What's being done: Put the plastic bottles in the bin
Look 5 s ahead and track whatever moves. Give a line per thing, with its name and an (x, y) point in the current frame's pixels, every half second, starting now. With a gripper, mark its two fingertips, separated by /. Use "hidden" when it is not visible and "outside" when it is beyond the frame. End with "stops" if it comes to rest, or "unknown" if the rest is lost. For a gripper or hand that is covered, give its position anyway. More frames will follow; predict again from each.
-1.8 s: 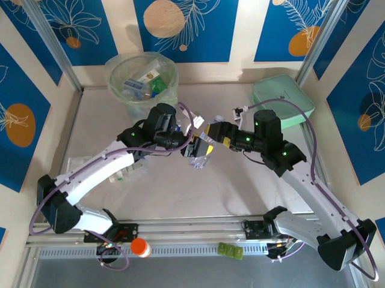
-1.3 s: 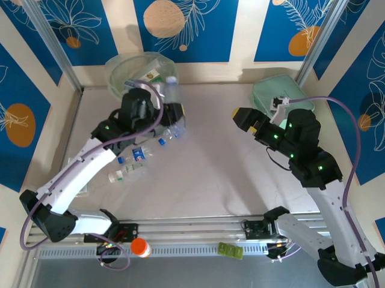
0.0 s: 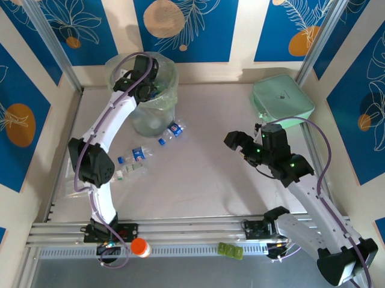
clear plastic bottle with pale cap: (146, 83) (141, 85) (140, 86) stops
small bottle with blue cap and label: (173, 132) (174, 134) (174, 134) (174, 134) (175, 134) (177, 134) (186, 135) (193, 135) (200, 135) (202, 136) (203, 137)
robot's left gripper: (144, 89)/(148, 73) (137, 93)/(141, 72) (120, 96)/(133, 76) (118, 138)/(137, 128) (119, 142)/(141, 138) (118, 142)/(140, 138) (124, 141)/(146, 138) (162, 135)/(180, 138) (187, 134)/(201, 141) (201, 136)/(209, 142) (203, 138)/(207, 142)
robot's right gripper: (227, 139)/(241, 150) (226, 138)/(241, 148) (207, 136)/(222, 145) (184, 136)/(197, 146) (176, 126)/(186, 136) (176, 127)/(182, 133) (186, 128)/(192, 134) (196, 123)/(202, 127) (202, 126)/(207, 127) (204, 128)/(208, 129) (201, 128)/(208, 130)

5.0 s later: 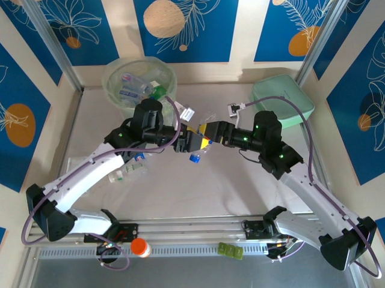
small bottle with blue cap and label: (203, 137) (180, 122) (157, 107) (135, 92) (136, 96) (137, 99) stops
robot's left gripper: (203, 138)/(207, 142) (174, 116)/(180, 117) (140, 97)/(146, 89) (131, 92)/(135, 82) (123, 96)/(128, 80) (112, 96)/(117, 84) (108, 151)/(116, 137) (114, 182)/(120, 162) (117, 183)/(120, 167) (118, 183)/(123, 166) (121, 180)/(124, 170)
robot's right gripper: (201, 128)/(209, 130) (215, 117)/(227, 119) (216, 123)/(230, 128) (216, 130)/(230, 135) (217, 130)/(231, 135) (211, 132)/(224, 136) (200, 143)/(215, 146) (200, 141)/(216, 145) (201, 139)/(217, 143) (205, 142)/(221, 147) (209, 141)/(224, 145)

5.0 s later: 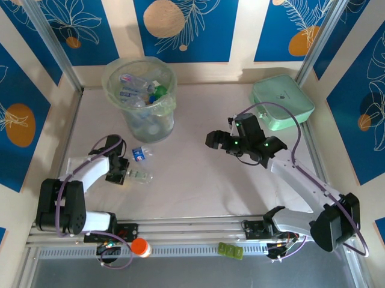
clear bottle with white cap and green-white label: (134, 174) (131, 164) (141, 147) (148, 132) (147, 128) (166, 121) (181, 120) (185, 123) (187, 120) (177, 108) (155, 84)
robot's left gripper: (121, 180)/(124, 170) (117, 166)/(120, 158) (132, 126)/(137, 121) (144, 118)/(148, 115) (142, 115)/(146, 112) (149, 108)/(153, 107) (173, 109)/(173, 115) (178, 114)/(182, 118) (187, 112)/(186, 116) (188, 114)/(187, 118) (154, 82)/(158, 78)
robot's right gripper: (208, 141)/(224, 146) (211, 140)/(226, 143) (191, 142)/(205, 138) (157, 139)/(174, 126) (149, 140)/(158, 132) (163, 134)/(170, 128) (181, 129)/(185, 126) (184, 132)/(187, 129) (185, 129)/(188, 126) (185, 129)/(189, 124) (208, 118)/(219, 115)

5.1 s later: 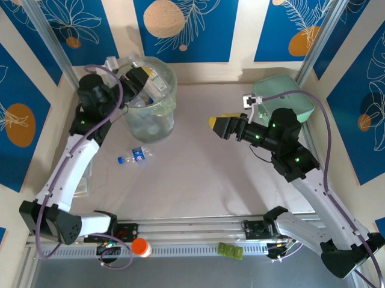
clear plastic bottle with pale cap: (137, 84) (137, 85) (137, 90) (137, 90) (137, 89) (137, 90) (137, 91) stops
clear bottle with white cap and green-white label: (150, 79) (139, 77) (139, 74) (140, 74) (141, 73) (142, 74) (144, 77) (145, 75) (145, 76) (141, 77) (138, 74)
robot's left gripper: (144, 77)/(148, 71) (129, 77)/(133, 67) (131, 77)/(132, 66) (131, 76)/(132, 65) (131, 73)/(134, 62) (140, 77)/(146, 68) (132, 81)/(142, 67) (129, 63)/(136, 55) (140, 68)/(147, 63) (130, 64)/(140, 57) (97, 115)/(107, 99)
robot's right gripper: (210, 118)/(222, 116) (210, 127)/(223, 127) (207, 129)/(220, 129) (203, 132)/(217, 131) (204, 134)/(218, 133) (204, 136)/(219, 135) (205, 136)/(219, 135) (205, 136)/(219, 135) (204, 136)/(219, 136) (204, 138)/(218, 137) (207, 138)/(222, 138)

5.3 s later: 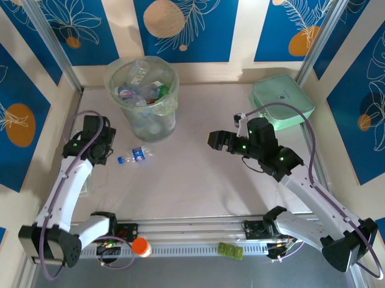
small bottle with blue cap and label: (136, 155) (136, 155) (136, 155) (139, 157) (148, 153) (156, 148) (159, 146) (167, 109) (170, 76) (162, 74) (163, 71)
robot's left gripper: (102, 154)/(108, 134) (118, 167)/(119, 148) (122, 167)/(121, 153) (122, 164)/(122, 158) (121, 146)/(122, 140) (149, 129)/(152, 125) (151, 127)/(154, 123) (123, 119)/(141, 113) (95, 124)/(118, 114) stops
robot's right gripper: (209, 137)/(225, 139) (209, 137)/(225, 141) (209, 137)/(225, 141) (213, 136)/(229, 140) (203, 139)/(219, 139) (175, 138)/(189, 131) (158, 152)/(167, 149) (165, 136)/(170, 135) (167, 81)/(174, 80) (158, 80)/(167, 79) (160, 82)/(177, 79)

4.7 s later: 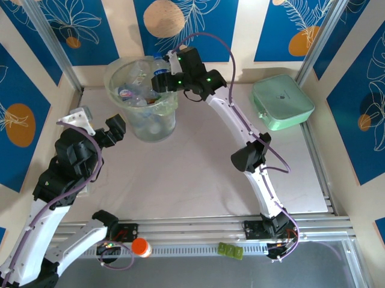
clear bottle with white cap and green-white label: (138, 76) (138, 76) (137, 76) (136, 75) (135, 73) (135, 72) (133, 71) stops
small bottle with blue cap and label: (161, 74) (164, 68) (155, 74) (151, 77) (149, 77) stops
robot's left gripper: (93, 123)/(118, 115) (93, 124)/(118, 116) (92, 124)/(117, 116) (98, 110)/(123, 102) (136, 75)/(155, 71) (141, 72)/(162, 70) (129, 79)/(149, 76) (123, 72)/(147, 69) (103, 110)/(129, 108) (103, 130)/(126, 131) (106, 130)/(128, 130)
robot's right gripper: (155, 84)/(170, 80) (165, 77)/(180, 75) (157, 84)/(169, 81) (164, 79)/(181, 75) (185, 87)/(200, 85) (210, 102)/(224, 101) (212, 106)/(225, 107) (211, 103)/(227, 101) (227, 122)/(249, 116) (246, 129)/(267, 129) (248, 132)/(268, 133)

